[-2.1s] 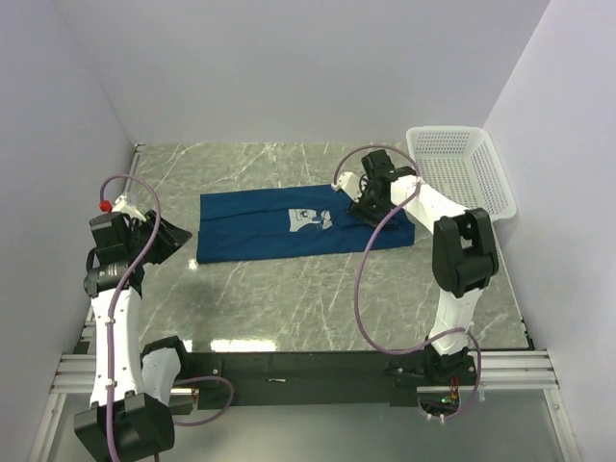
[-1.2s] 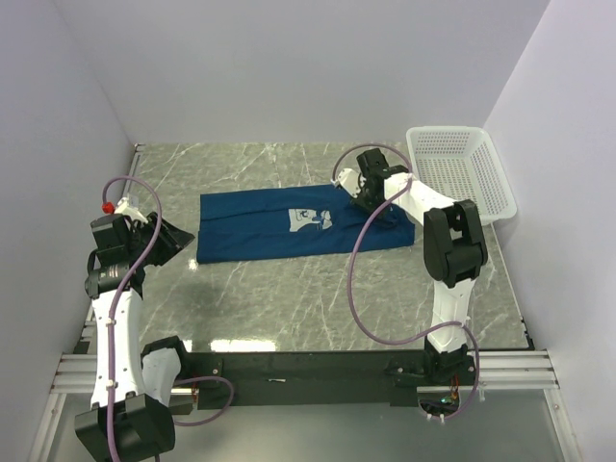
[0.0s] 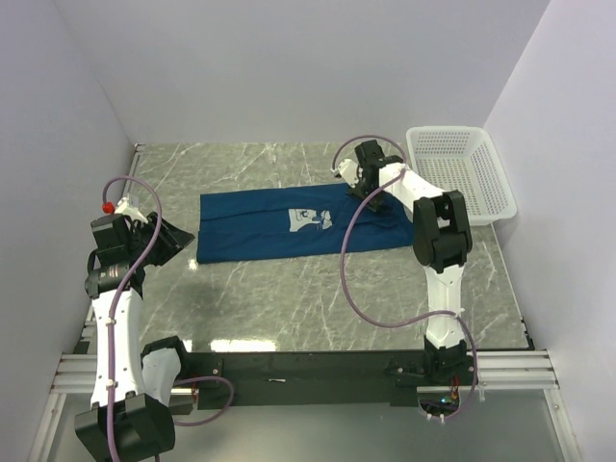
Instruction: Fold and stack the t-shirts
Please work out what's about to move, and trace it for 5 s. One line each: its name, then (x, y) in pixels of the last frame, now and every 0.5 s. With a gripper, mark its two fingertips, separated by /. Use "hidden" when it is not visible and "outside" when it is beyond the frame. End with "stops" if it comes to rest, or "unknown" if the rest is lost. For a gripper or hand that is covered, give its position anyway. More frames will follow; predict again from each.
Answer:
robot's right gripper: (373, 210)/(379, 200) (378, 208)/(381, 203) (374, 209)/(381, 199) (375, 209)/(377, 206) (375, 208)/(375, 208) (374, 202)/(374, 202) (372, 192)/(372, 192) (368, 189)/(368, 189) (362, 186)/(362, 186) (359, 184)/(370, 167) (349, 184)/(359, 176)

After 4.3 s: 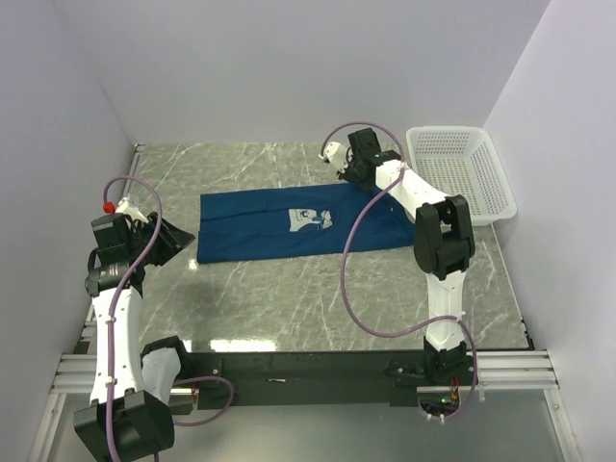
robot's left gripper: (183, 243)/(192, 236) (183, 243)/(192, 236) (185, 245)/(194, 237) (185, 245)/(194, 237) (185, 245)/(194, 238) (186, 245)/(195, 238) (186, 245)/(195, 238) (186, 245)/(195, 237) (229, 243)/(241, 236) (288, 187)/(305, 198) (299, 182)/(311, 191)
robot's right gripper: (362, 185)/(364, 181) (356, 171)/(368, 159) (330, 200)/(339, 194) (335, 200)/(344, 197) (336, 202)/(342, 199) (338, 199)/(338, 199) (331, 201)/(331, 201) (316, 200)/(327, 193) (350, 245)/(356, 218) (371, 255)/(380, 228) (371, 256)/(378, 232)

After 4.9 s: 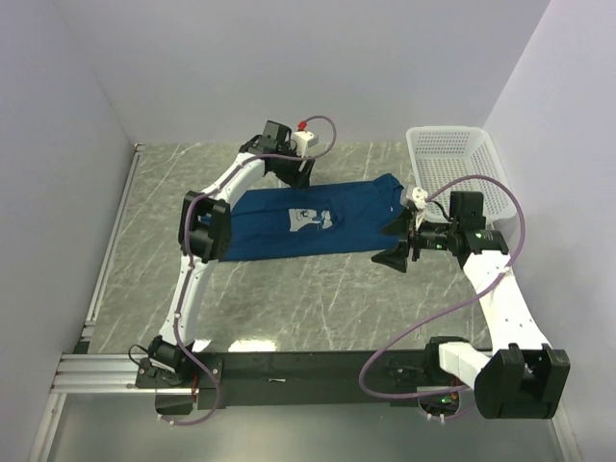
navy blue t-shirt with white print: (307, 220) (307, 220) (295, 215) (264, 203) (264, 203) (268, 213) (274, 228) (284, 243) (299, 258) (302, 261) (293, 253)
robot's left gripper: (296, 179)/(309, 188) (304, 190)/(311, 195) (295, 185)/(295, 185) (237, 179)/(251, 179) (136, 176)/(169, 163) (139, 239)/(171, 222) (144, 241)/(176, 224) (186, 239)/(210, 225) (255, 217)/(274, 207) (273, 199)/(276, 198) (260, 193)/(260, 193)
robot's right gripper: (371, 256)/(378, 232) (371, 257)/(377, 234) (372, 258)/(378, 234) (364, 265)/(368, 242) (264, 279)/(259, 252) (222, 265)/(220, 248) (231, 265)/(231, 265) (326, 315)/(326, 315) (367, 300)/(369, 272) (368, 274)/(381, 248) (370, 272)/(384, 247)

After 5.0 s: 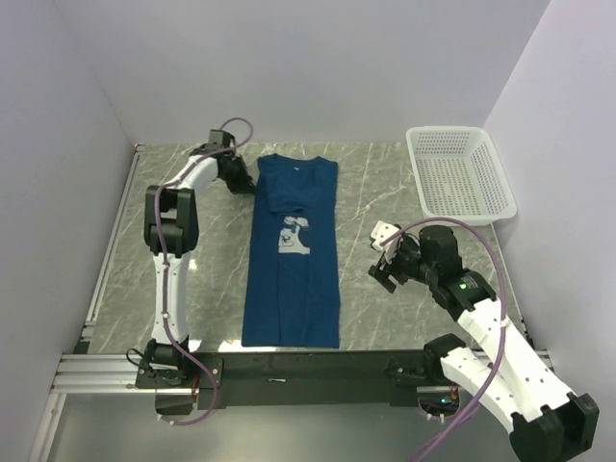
navy blue t-shirt with white print: (293, 252) (277, 242) (277, 242) (277, 242) (277, 241) (277, 240) (276, 239) (275, 224) (273, 207) stops
robot's left gripper: (256, 192)/(256, 192) (220, 195)/(226, 190) (175, 204)/(197, 189) (227, 316)/(248, 293) (236, 337)/(253, 321) (247, 328)/(247, 327) (247, 325)/(248, 325) (246, 276)/(246, 275) (243, 217)/(243, 217) (237, 210)/(237, 210) (237, 207)/(237, 206)
robot's right gripper: (370, 272)/(384, 247) (365, 288)/(373, 260) (325, 319)/(316, 290) (319, 323)/(311, 299) (329, 330)/(318, 306) (332, 333)/(320, 312) (319, 319)/(319, 318) (311, 268)/(311, 268) (300, 217)/(300, 217) (297, 202)/(297, 202) (297, 197)/(297, 197)

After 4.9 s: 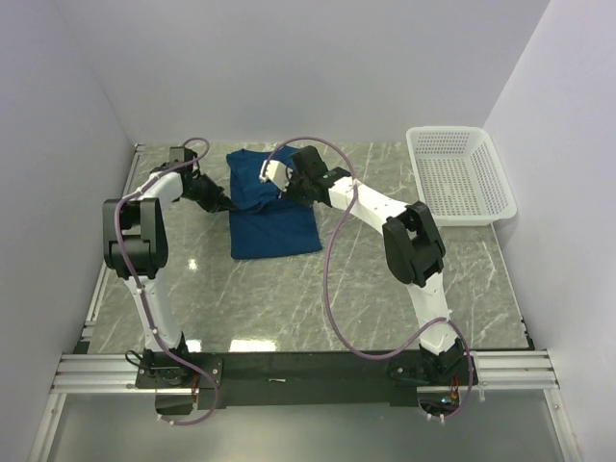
navy blue t-shirt with white print: (272, 203) (272, 202) (272, 202) (272, 202) (273, 205) (274, 210) (283, 235) (289, 237) (287, 221) (288, 216) (289, 213)
robot's left gripper: (237, 207)/(237, 206) (237, 206)/(237, 205) (219, 196)/(229, 179) (237, 266)/(249, 250) (236, 260)/(245, 247) (243, 251)/(243, 251) (258, 301)/(258, 301) (256, 232)/(256, 232) (258, 203)/(258, 203) (259, 194)/(259, 194) (258, 195)/(258, 195)
robot's right gripper: (297, 197)/(297, 197) (301, 197)/(301, 197) (297, 194)/(309, 173) (319, 264)/(315, 240) (316, 252)/(313, 230) (308, 245)/(308, 245) (331, 303)/(331, 303) (322, 222)/(322, 222) (318, 193)/(318, 193) (320, 184)/(320, 184) (319, 180)/(319, 180)

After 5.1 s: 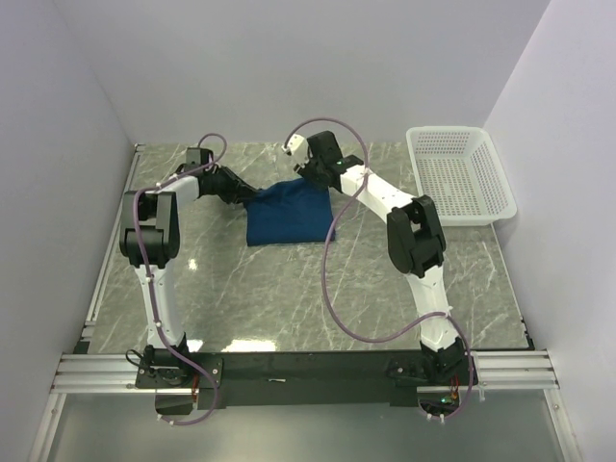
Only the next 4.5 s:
robot's left gripper: (256, 195)/(258, 192) (235, 149)/(235, 149) (277, 209)/(278, 208) (254, 189)/(254, 189) (241, 180)/(242, 179) (249, 187)/(252, 184) (249, 188)/(252, 185) (252, 191)/(254, 189) (251, 181)/(251, 181) (233, 182)/(236, 177)
robot's right gripper: (316, 182)/(323, 173) (317, 193)/(323, 185) (312, 232)/(315, 229) (316, 230)/(320, 228) stops

